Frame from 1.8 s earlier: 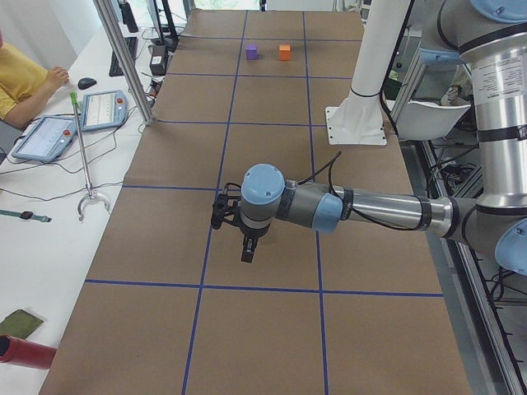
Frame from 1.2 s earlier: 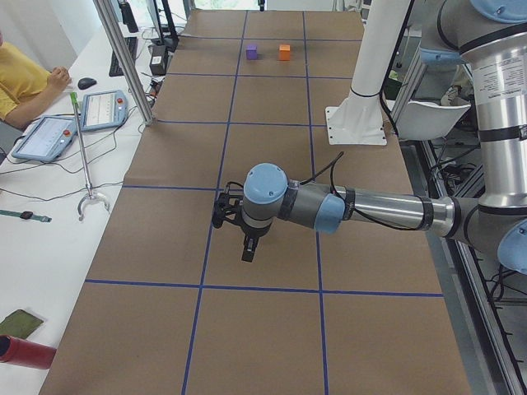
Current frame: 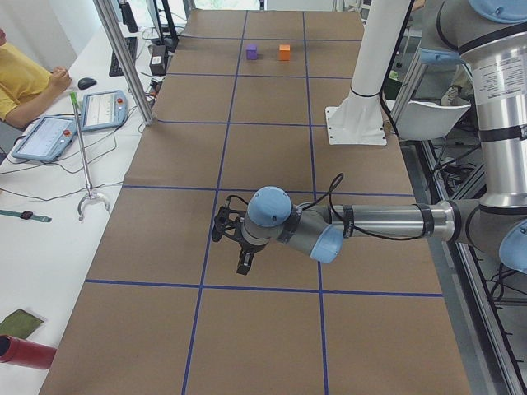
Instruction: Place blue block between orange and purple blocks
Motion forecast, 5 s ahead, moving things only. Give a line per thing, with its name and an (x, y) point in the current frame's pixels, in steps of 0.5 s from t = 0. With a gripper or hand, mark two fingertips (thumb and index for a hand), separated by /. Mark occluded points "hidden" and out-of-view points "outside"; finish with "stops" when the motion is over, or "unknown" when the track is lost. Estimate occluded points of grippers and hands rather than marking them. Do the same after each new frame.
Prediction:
light blue block: hidden hidden (255, 222) (255, 222) (255, 222) (255, 222) (256, 183) (256, 138) (258, 100) (268, 96) (269, 96)
robot's left gripper: (241, 267)/(250, 239) (239, 258)/(243, 230) (244, 241)/(244, 216) (250, 228)/(249, 207) (255, 228)/(254, 208) (255, 232)/(254, 213) (252, 219)/(252, 206) (248, 147)/(248, 136) (257, 108)/(258, 100) (267, 102)/(268, 94) (270, 100)/(271, 93)

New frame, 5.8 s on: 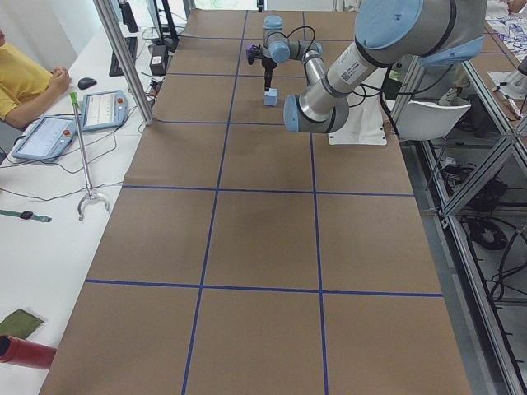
light blue block: (271, 97) hidden hidden hidden hidden (271, 97) (271, 97) (271, 97) (271, 97) (266, 81) (266, 60)
human hand on the left: (63, 70)/(68, 76) (43, 62)/(51, 63) (23, 53)/(33, 51) (14, 47)/(22, 42) (7, 41)/(12, 34) (2, 36)/(3, 27) stops
robot's left gripper: (268, 94)/(270, 83) (256, 101)/(257, 87) (240, 132)/(242, 116) (234, 145)/(237, 128) stops
robot's right gripper: (263, 11)/(261, 6) (253, 29)/(255, 24) (257, 65)/(262, 58) (266, 87)/(270, 79) (268, 93)/(271, 85) (270, 96)/(273, 88) (272, 98)/(274, 89) (272, 100)/(271, 92) (271, 102)/(270, 94) (268, 97)/(267, 90) (265, 64)/(266, 59)

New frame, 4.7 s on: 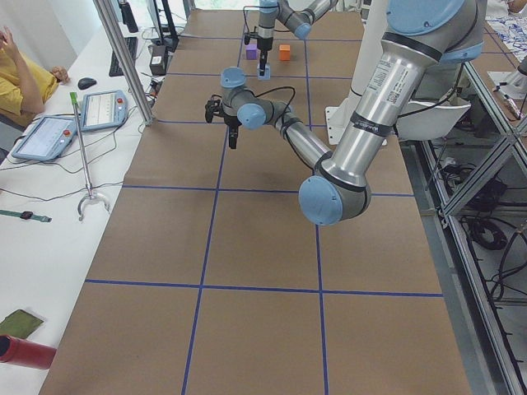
light blue block: (263, 72) (268, 50) (271, 47) (270, 48) (269, 50) stops
robot's right gripper: (264, 80)/(264, 75) (267, 54)/(268, 49) (272, 48)/(273, 43) (272, 50)/(272, 45) (269, 53)/(270, 48) stops

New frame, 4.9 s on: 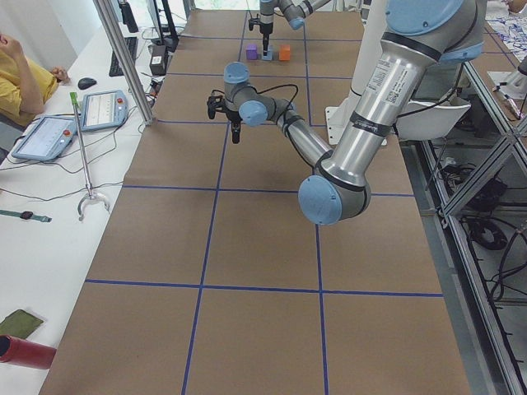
robot's left gripper: (236, 143)/(237, 126) (236, 142)/(236, 125) (238, 155)/(241, 137) (221, 202)/(231, 183) (200, 266)/(215, 242) (200, 272)/(213, 246) (214, 275)/(225, 247) (218, 274)/(229, 246) (218, 260)/(230, 234) stops
robot's right gripper: (267, 55)/(268, 47) (270, 43)/(270, 36) (266, 26)/(268, 21) (253, 7)/(254, 1) (252, 1)/outside (254, 3)/outside (256, 9)/(255, 2) (257, 11)/(256, 6) (258, 11)/(257, 7) (257, 12)/(256, 7) (257, 15)/(255, 11)

